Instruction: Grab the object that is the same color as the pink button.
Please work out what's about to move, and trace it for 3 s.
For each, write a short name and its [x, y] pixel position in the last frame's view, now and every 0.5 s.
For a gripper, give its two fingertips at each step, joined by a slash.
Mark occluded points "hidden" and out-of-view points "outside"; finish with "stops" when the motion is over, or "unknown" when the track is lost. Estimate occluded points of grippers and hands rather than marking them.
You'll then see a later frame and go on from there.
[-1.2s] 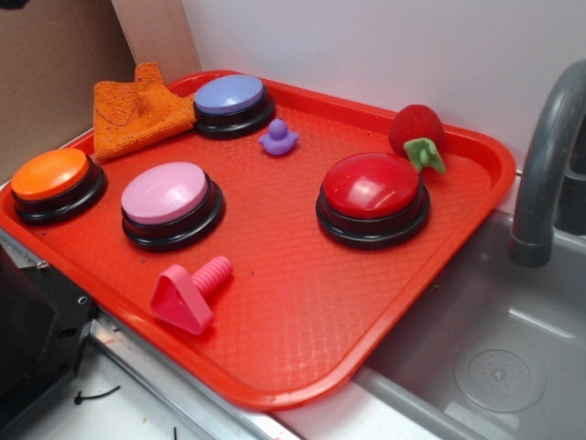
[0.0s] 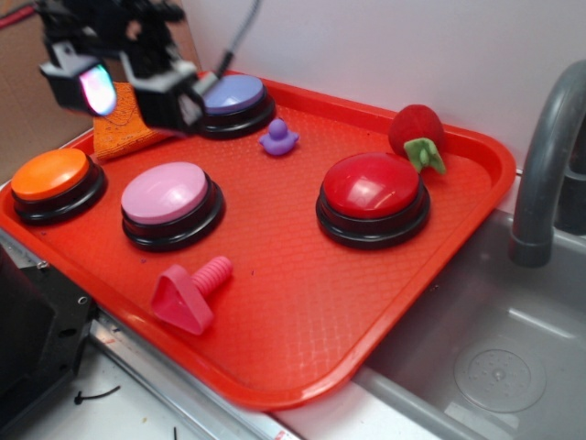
pink toy screw: [190, 295] [190, 295] [190, 295] [191, 297] [191, 289] [183, 262] [175, 234]
robot's right gripper: [119, 120]/[189, 132] [181, 212]/[250, 233] [194, 268]/[264, 293] [197, 287]/[265, 313] [216, 297]/[258, 314] [218, 298]/[254, 312] [201, 220]/[239, 231]

